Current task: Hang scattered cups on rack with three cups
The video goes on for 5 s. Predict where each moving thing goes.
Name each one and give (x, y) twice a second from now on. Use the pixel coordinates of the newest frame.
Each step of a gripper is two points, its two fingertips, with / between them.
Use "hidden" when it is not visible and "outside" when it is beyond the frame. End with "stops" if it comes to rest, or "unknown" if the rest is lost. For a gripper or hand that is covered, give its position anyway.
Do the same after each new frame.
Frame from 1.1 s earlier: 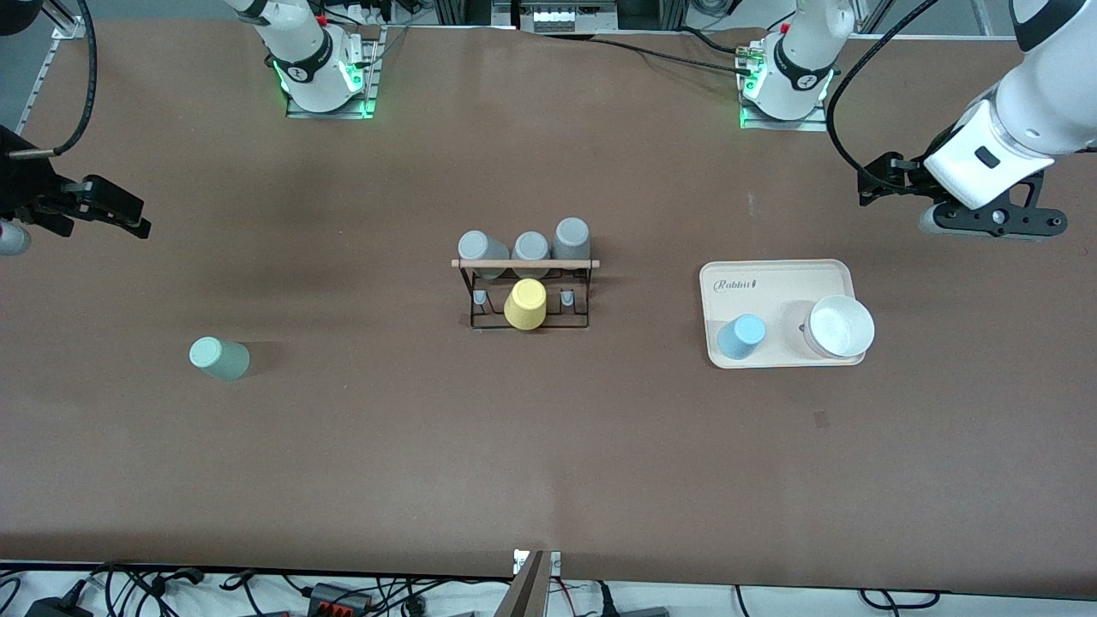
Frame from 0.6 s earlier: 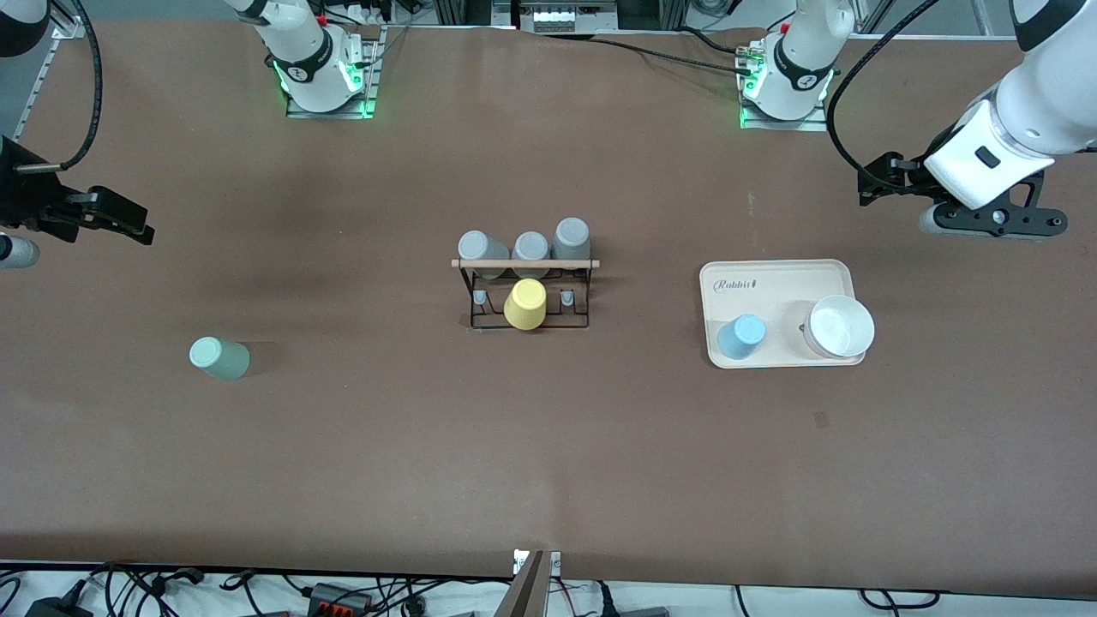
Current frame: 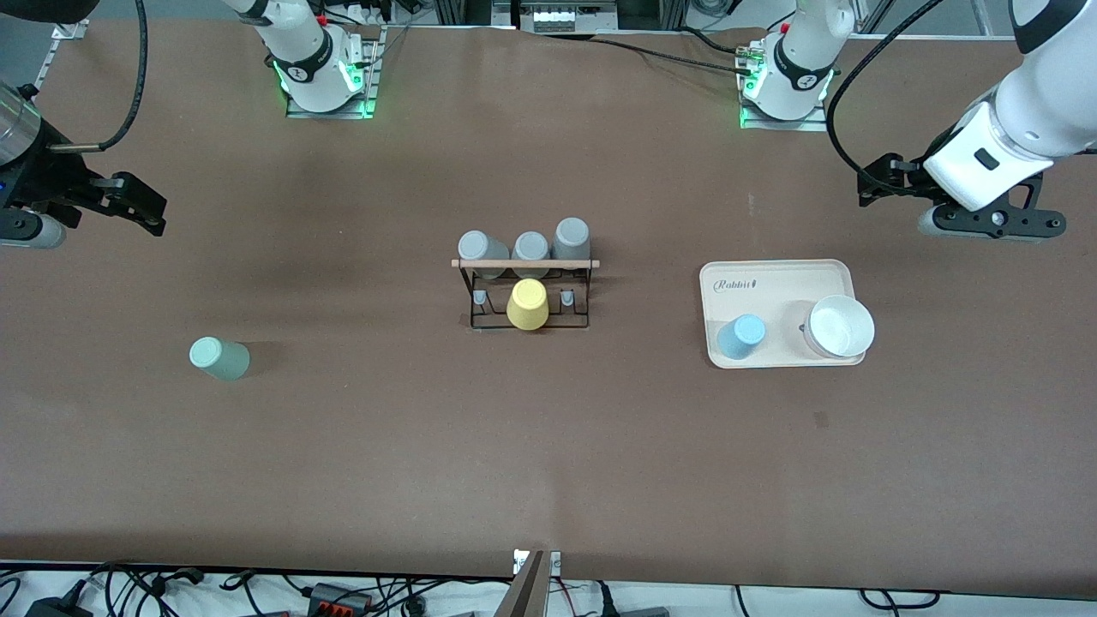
light blue cup: (740, 336) (740, 336) (740, 336) (740, 336) (738, 338) (724, 344) (663, 320) (603, 296) (574, 286) (574, 288) hidden
robot's left gripper: (863, 201)/(931, 205) (816, 259)/(876, 267) (743, 326)/(790, 334) (726, 321)/(771, 328) (728, 327)/(758, 332) (715, 325)/(748, 331) (613, 283)/(648, 281) (574, 270)/(608, 264) (567, 276)/(602, 270) (569, 302)/(603, 294) (558, 294)/(592, 288)
robot's right gripper: (80, 222)/(158, 229) (65, 223)/(140, 230) (65, 224)/(136, 228) (83, 221)/(152, 225) (107, 239)/(171, 242) (115, 250)/(175, 255) (125, 284)/(184, 288) (144, 335)/(198, 336) (176, 361)/(225, 361) (181, 356)/(229, 356) (191, 357)/(223, 356)

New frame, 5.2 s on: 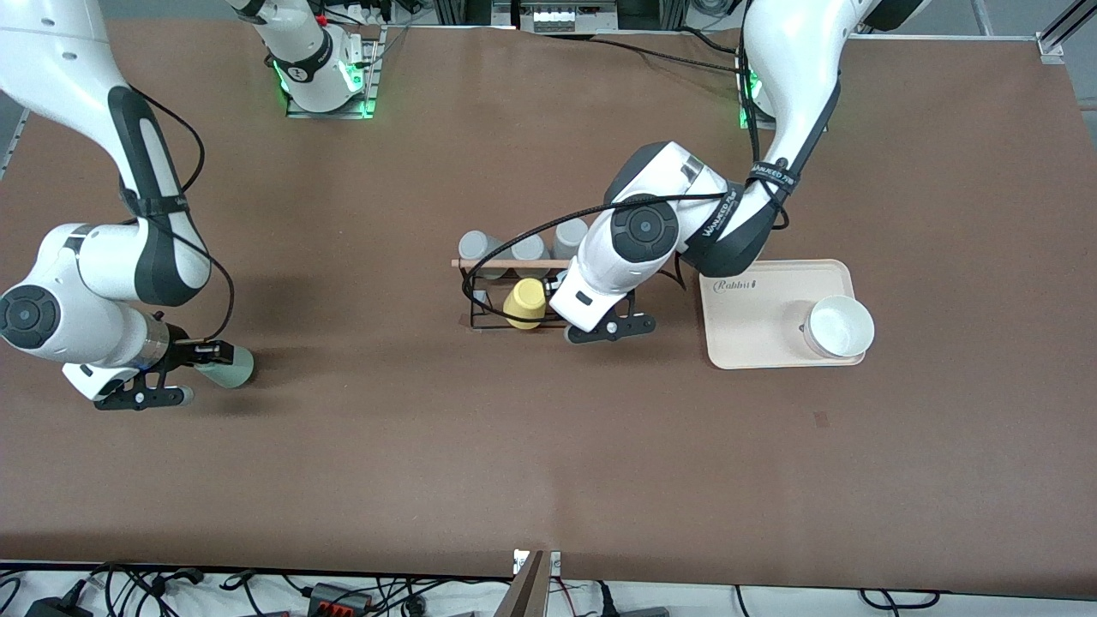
mint green cup: (225, 363) (247, 350) (318, 332) (388, 317) (428, 311) (469, 305) (482, 304) stops
robot's left gripper: (558, 296)/(593, 291) (551, 295)/(590, 290) (716, 298)/(773, 284) (812, 214)/(880, 201) (811, 200)/(875, 190) (832, 203)/(898, 198) (832, 200)/(899, 196) (845, 198)/(910, 194) stops
robot's right gripper: (193, 360)/(226, 359) (208, 347)/(245, 343) (265, 328)/(303, 325) (369, 298)/(407, 299) (433, 282)/(471, 285) (452, 286)/(488, 290) (460, 292)/(495, 295) (443, 306)/(496, 311) (285, 323)/(345, 338) (149, 276)/(220, 286) (107, 233)/(174, 240)

